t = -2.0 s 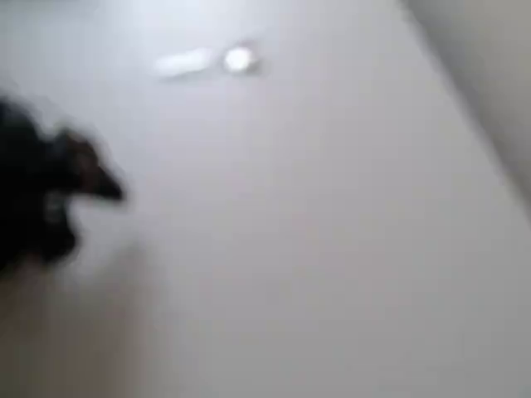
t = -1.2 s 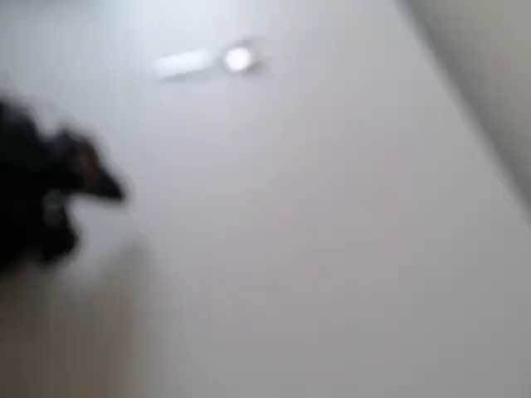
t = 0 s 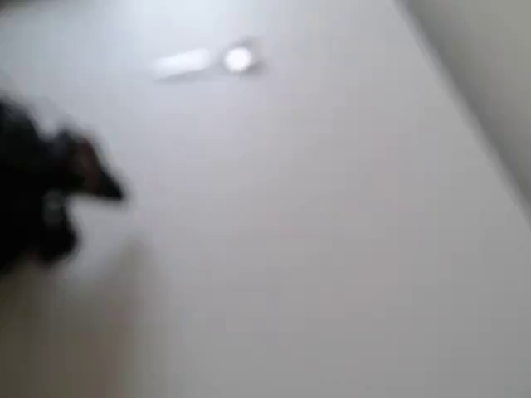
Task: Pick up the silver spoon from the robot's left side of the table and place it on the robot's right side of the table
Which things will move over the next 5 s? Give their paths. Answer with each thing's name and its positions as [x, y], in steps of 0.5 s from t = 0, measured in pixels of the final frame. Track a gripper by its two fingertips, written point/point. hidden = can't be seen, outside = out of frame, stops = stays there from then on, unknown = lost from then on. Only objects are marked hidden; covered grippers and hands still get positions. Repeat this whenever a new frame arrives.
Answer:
silver spoon: [207, 61] [207, 61] [207, 61] [207, 69] [206, 77] [206, 83] [209, 82] [211, 81] [213, 82] [211, 88] [208, 95]
black robot gripper: [123, 200]/[123, 193] [143, 160]/[158, 134] [136, 82]/[141, 29] [159, 84]/[161, 42] [182, 86]/[180, 54] [201, 87]/[197, 64] [203, 86]/[204, 61] [206, 85]/[210, 59] [209, 86]/[216, 60] [217, 94]/[216, 81] [214, 103]/[216, 94]

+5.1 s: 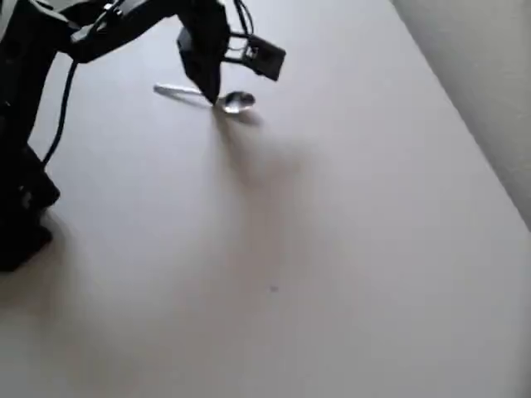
silver spoon: [207, 96] [207, 83] [235, 160] [251, 271] [254, 298] stops
black robot gripper: [213, 104]/[216, 96] [210, 89]/[213, 81] [238, 165]/[242, 158] [257, 276]/[260, 267] [262, 304]/[264, 294] [257, 316]/[262, 286] [258, 303]/[264, 275] [280, 153]/[275, 143] [214, 169]/[211, 160] [148, 185]/[147, 177] [135, 197]/[135, 190]

